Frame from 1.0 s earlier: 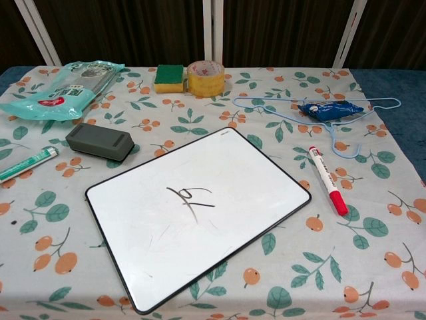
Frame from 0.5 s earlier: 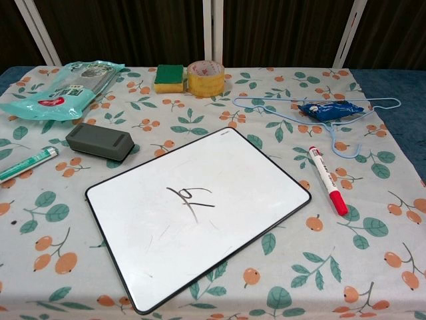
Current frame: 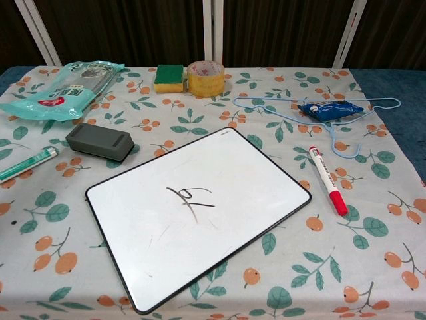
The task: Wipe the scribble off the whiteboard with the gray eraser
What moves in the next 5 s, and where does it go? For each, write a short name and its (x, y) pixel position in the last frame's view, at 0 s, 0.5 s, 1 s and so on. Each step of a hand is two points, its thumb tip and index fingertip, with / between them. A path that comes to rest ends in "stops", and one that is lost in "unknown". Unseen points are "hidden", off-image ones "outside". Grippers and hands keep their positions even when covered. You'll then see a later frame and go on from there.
gray eraser: (100, 142) (100, 142) (100, 142) (99, 143) (99, 143) (104, 138) (124, 146) (148, 176) (163, 213) (176, 217) (184, 197)
left robot hand: outside (76, 167)/(119, 110) (94, 161)/(127, 120) (99, 157)/(125, 127) (100, 154)/(120, 131) (105, 148)/(121, 127) (125, 156)/(144, 132) (147, 190)/(172, 163) (161, 230)/(190, 201) (176, 234)/(205, 207) (183, 213)/(208, 187)

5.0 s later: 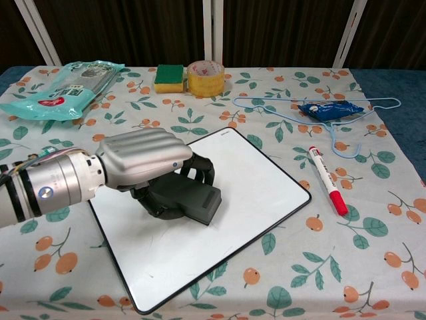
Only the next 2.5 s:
gray eraser: (184, 197) (183, 174) (187, 174) (179, 197) (148, 158) (123, 140)
left robot hand: (183, 213)/(208, 187) (184, 188)/(204, 162) (189, 188)/(208, 163) (180, 214)/(204, 187) (150, 173)/(172, 147) (126, 152)/(142, 129)

